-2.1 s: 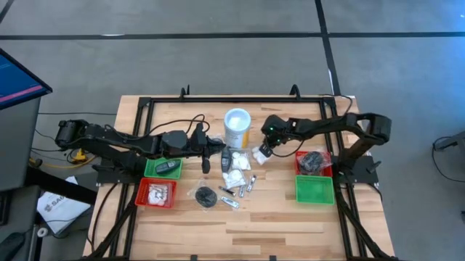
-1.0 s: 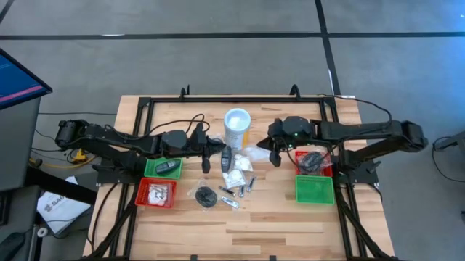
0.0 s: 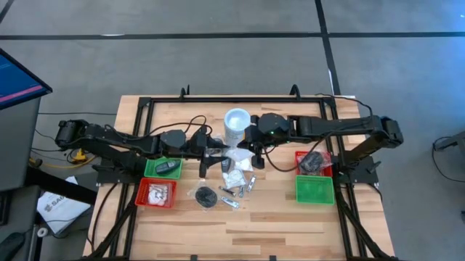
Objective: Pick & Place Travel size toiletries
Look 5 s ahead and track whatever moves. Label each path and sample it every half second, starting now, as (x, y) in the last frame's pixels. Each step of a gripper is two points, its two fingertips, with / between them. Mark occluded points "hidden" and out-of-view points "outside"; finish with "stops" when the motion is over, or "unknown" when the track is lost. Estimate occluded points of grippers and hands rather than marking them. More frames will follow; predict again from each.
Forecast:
clear bag of white cotton: (238, 154) (234, 154) (230, 154) (228, 153) (228, 152) (228, 152) (223, 156) (207, 166) (190, 175) (173, 184) (160, 191)
robot's left gripper: (228, 147)/(228, 158) (228, 146)/(228, 157) (228, 146)/(229, 157) (228, 146)/(229, 157) (228, 149)/(229, 154) (228, 150)/(228, 153) (225, 156)/(225, 158) (205, 166)/(205, 168) (184, 175)/(184, 177) (168, 185)/(169, 186) (159, 191)/(159, 193)
robot's right gripper: (237, 147)/(237, 147) (234, 148)/(234, 148) (230, 146)/(230, 146) (229, 145)/(229, 145) (228, 145)/(228, 145) (228, 145)/(228, 142) (229, 142)/(229, 134) stops

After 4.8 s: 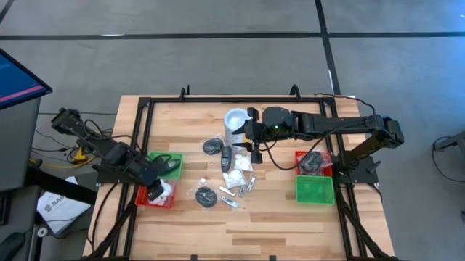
robot's left gripper: (162, 189)/(162, 190) (156, 193)/(157, 194) (154, 196)/(155, 198) (154, 195)/(155, 197) (153, 190)/(157, 197) (156, 183)/(161, 190) (172, 174)/(177, 181) (184, 178)/(189, 185) (192, 184)/(196, 191) (197, 186)/(201, 192) (196, 181)/(200, 187)

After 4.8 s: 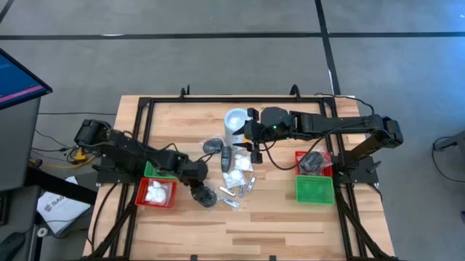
round black item in clear bag: (206, 196) (206, 196) (206, 196) (205, 196) (205, 196) (204, 196) (208, 192) (210, 178) (214, 171) (212, 169) (205, 172)
robot's left gripper: (199, 183)/(203, 189) (196, 182)/(199, 187) (196, 182)/(199, 188) (196, 183)/(199, 189) (194, 183)/(196, 187) (195, 185)/(195, 185) (200, 179)/(200, 179) (204, 166)/(204, 166) (211, 162)/(211, 162) (214, 157)/(214, 157) (208, 165)/(208, 165)
robot's right gripper: (233, 144)/(232, 135) (233, 145)/(233, 136) (233, 145)/(233, 136) (233, 145)/(233, 136) (234, 145)/(233, 136) (234, 145)/(233, 136) (234, 145)/(234, 136) (238, 148)/(237, 139) (230, 154)/(230, 146) (225, 158)/(225, 150) (227, 161)/(226, 153)

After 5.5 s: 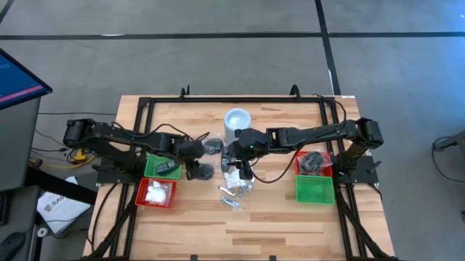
round black item in clear bag: (203, 171) (203, 171) (202, 171) (202, 171) (204, 170) (211, 166) (218, 163) (220, 161) (222, 155) (224, 154) (227, 152)
robot's left gripper: (197, 157)/(199, 164) (195, 158)/(196, 165) (193, 163)/(192, 170) (192, 166)/(192, 169) (192, 166)/(192, 166) (201, 163)/(201, 163) (205, 156)/(205, 156) (208, 155)/(208, 155) (209, 146)/(209, 146) (213, 145)/(213, 145) (214, 145)/(214, 145)
robot's right gripper: (227, 164)/(226, 156) (226, 164)/(226, 156) (226, 164)/(226, 156) (227, 164)/(226, 156) (227, 164)/(226, 155) (226, 163)/(226, 155) (226, 162)/(226, 154) (226, 158)/(226, 150) (224, 157)/(224, 149) (224, 154)/(224, 146) (224, 151)/(224, 149)

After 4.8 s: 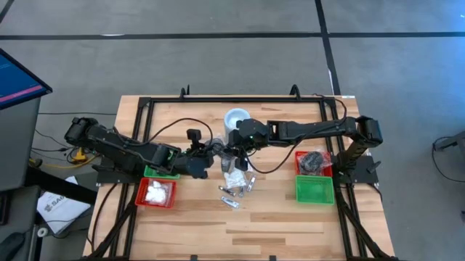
round black item in clear bag: (225, 152) (231, 153) (236, 153) (247, 154) (267, 154) (287, 154) (304, 155) (306, 158) (309, 160) stops
robot's left gripper: (214, 145)/(214, 145) (214, 145)/(214, 145) (207, 141)/(208, 144) (206, 149)/(207, 152) stops
robot's right gripper: (224, 151)/(224, 147) (225, 151)/(225, 151) (230, 152)/(230, 151) (248, 151)/(248, 151) (263, 154)/(264, 153) (285, 153)/(286, 152) (303, 154)/(304, 153) (309, 159)/(310, 158) stops

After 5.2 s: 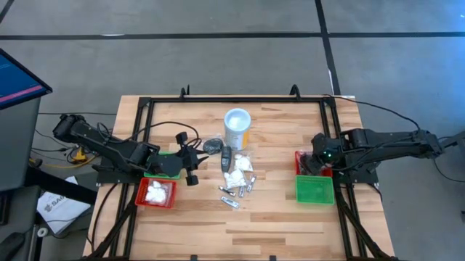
robot's right gripper: (311, 160)/(313, 159) (306, 157)/(311, 153) (289, 150)/(293, 143) (271, 160)/(274, 153) (257, 172)/(259, 166) (248, 177)/(251, 171) (242, 178)/(244, 173) (242, 176)/(243, 174) (243, 175)/(243, 175) (241, 174)/(241, 174) (240, 167)/(240, 167)

